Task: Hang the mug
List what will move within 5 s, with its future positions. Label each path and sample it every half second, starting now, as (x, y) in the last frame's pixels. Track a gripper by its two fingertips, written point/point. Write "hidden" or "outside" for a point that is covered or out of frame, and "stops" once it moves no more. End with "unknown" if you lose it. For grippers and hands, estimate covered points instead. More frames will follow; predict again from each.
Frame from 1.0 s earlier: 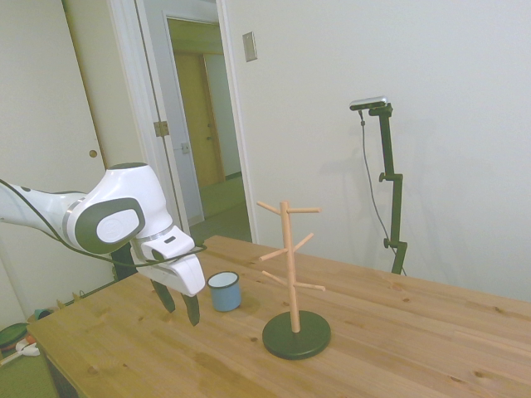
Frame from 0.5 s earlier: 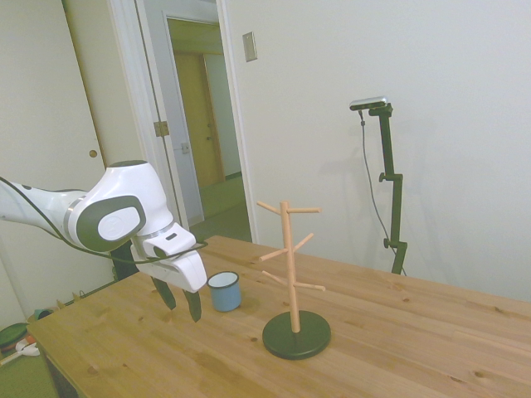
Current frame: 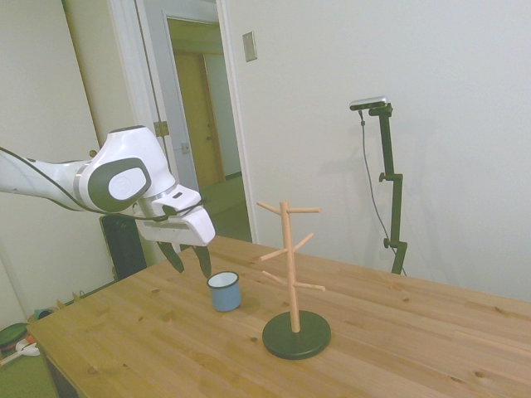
gripper: (207, 275)/(182, 271) (213, 261)/(188, 262) (213, 267)/(188, 270) (211, 276)/(186, 278) (214, 282)/(189, 284) (219, 283)/(194, 284) (220, 284)/(202, 284) (217, 288)/(207, 288) (214, 291)/(214, 291) (216, 284)/(216, 284) (220, 286)/(220, 286)

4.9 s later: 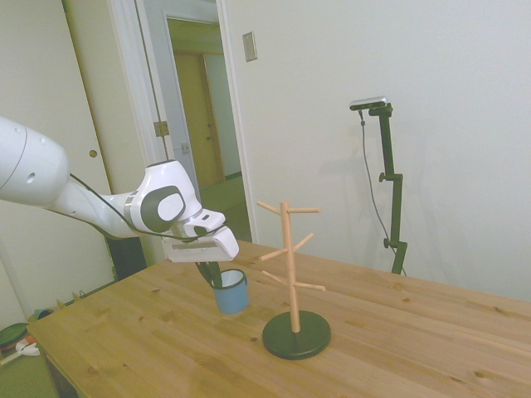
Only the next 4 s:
blue enamel mug: (230, 291) (236, 289) (240, 287) (246, 286) (249, 291) (247, 284) (249, 294) (254, 300) (258, 302)
gripper: (219, 287)/(219, 287) (223, 284)/(223, 284) (227, 282)/(227, 282) (234, 280)/(234, 280) (236, 284)/(236, 284) (235, 278)/(235, 278) (237, 284)/(237, 284) (238, 291)/(238, 291) (241, 289)/(233, 286)

